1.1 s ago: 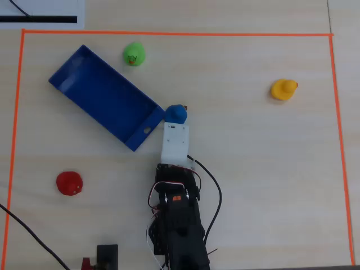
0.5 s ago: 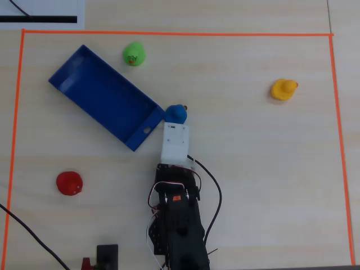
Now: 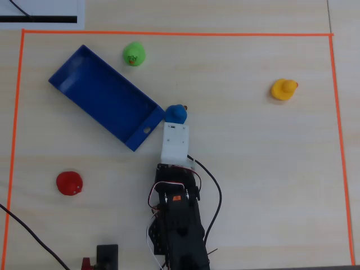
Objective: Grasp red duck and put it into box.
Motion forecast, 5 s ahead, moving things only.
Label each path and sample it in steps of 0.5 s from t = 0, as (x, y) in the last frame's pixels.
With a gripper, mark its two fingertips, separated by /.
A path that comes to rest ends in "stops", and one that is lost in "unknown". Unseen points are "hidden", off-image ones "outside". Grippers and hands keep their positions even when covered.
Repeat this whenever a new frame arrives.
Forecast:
red duck: (69, 183) (69, 183) (69, 183) (69, 183) (69, 183) (69, 183) (69, 183) hidden (70, 183) (75, 168) (91, 95)
gripper: (172, 167)/(170, 167) (172, 167)/(170, 167) (172, 167)/(170, 167) (172, 167)/(170, 167) (179, 152)/(169, 150) (128, 150)/(106, 150) (89, 175)/(62, 180) (86, 183)/(58, 188) (85, 186)/(59, 191) (84, 182)/(79, 183) (97, 90)/(92, 88)

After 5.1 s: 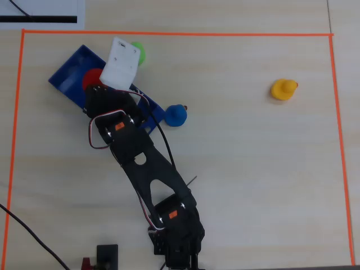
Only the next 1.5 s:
red duck: (94, 81) (102, 95) (102, 100) (101, 98)
gripper: (101, 91)/(97, 89) (111, 97)/(88, 88) (178, 87)/(178, 87) (183, 128)/(183, 128)

